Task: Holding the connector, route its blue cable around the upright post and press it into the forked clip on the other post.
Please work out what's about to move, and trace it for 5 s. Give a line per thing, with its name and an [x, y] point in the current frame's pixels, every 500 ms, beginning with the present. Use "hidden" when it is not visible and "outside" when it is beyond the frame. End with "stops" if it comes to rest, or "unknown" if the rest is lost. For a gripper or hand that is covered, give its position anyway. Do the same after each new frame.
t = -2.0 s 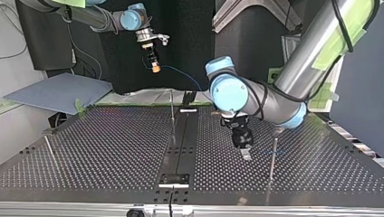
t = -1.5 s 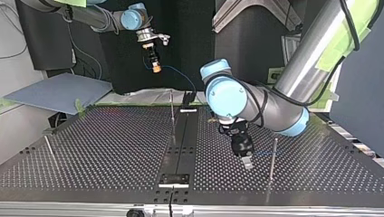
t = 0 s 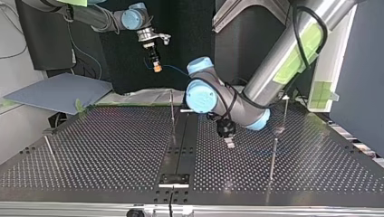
robot's left gripper: [231, 141] [232, 131] [229, 127] [229, 119] [225, 110] [219, 101] [213, 95] [209, 91] [203, 88] [200, 88] [196, 88]
robot's right gripper: [158, 68] [159, 68] [159, 67] [159, 68] [159, 68] [158, 68] [156, 71] [156, 72] [153, 74] stops

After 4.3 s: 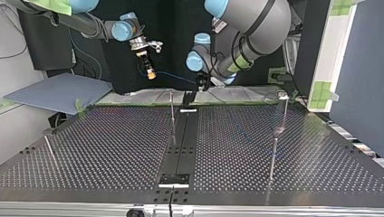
robot's left gripper: [201, 89] [197, 88] [196, 88] [189, 85] [189, 86] [190, 87] [189, 87] [189, 88] [185, 87] stops
robot's right gripper: [152, 75] [154, 75] [154, 76] [155, 77] [157, 76] [156, 76] [155, 77] [153, 79] [151, 82] [149, 83] [145, 86]

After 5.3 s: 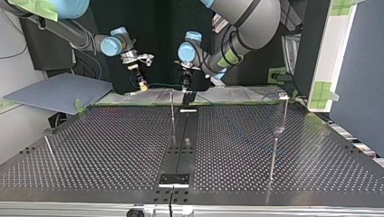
blue cable: [229, 116] [228, 116] [227, 117] [226, 118] [225, 119] [223, 120] stops
robot's left gripper: [184, 92] [183, 94] [184, 94] [184, 97] [184, 102] [183, 105] [184, 106] [184, 106] [187, 104] [187, 101] [185, 100]
robot's right gripper: [145, 87] [143, 91] [141, 92] [140, 92] [139, 94] [138, 98] [136, 100] stops

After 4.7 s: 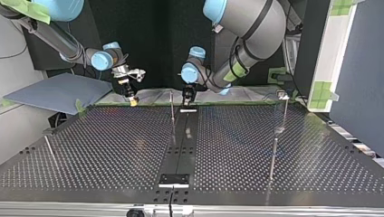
robot's left gripper: [186, 101] [186, 100] [189, 89] [189, 84] [188, 81] [182, 80] [176, 81] [180, 82] [181, 82] [183, 79] [185, 79]
robot's right gripper: [135, 102] [135, 101] [137, 96] [140, 90] [146, 87] [146, 86] [143, 89] [142, 90] [142, 90] [142, 88] [148, 84]

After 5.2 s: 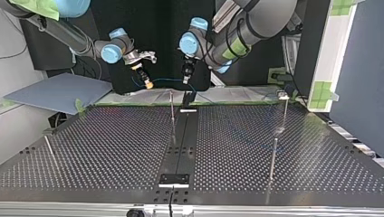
robot's left gripper: [185, 79] [186, 82] [187, 84] [187, 84] [185, 85] [184, 85] [183, 87] [184, 86] [183, 86] [181, 91] [181, 93]
robot's right gripper: [149, 84] [149, 84] [149, 85] [149, 85] [150, 85] [151, 85] [150, 85] [150, 86] [149, 87] [146, 92] [143, 95]

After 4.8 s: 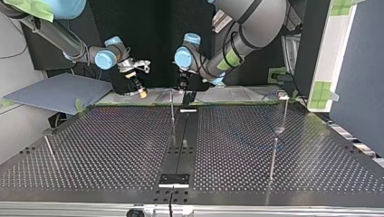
robot's left gripper: [181, 93] [181, 94] [182, 99] [183, 97] [184, 101] [184, 104] [185, 104] [184, 101] [176, 96] [175, 94] [175, 92]
robot's right gripper: [144, 93] [142, 95] [141, 98] [140, 98] [139, 99] [136, 100] stops

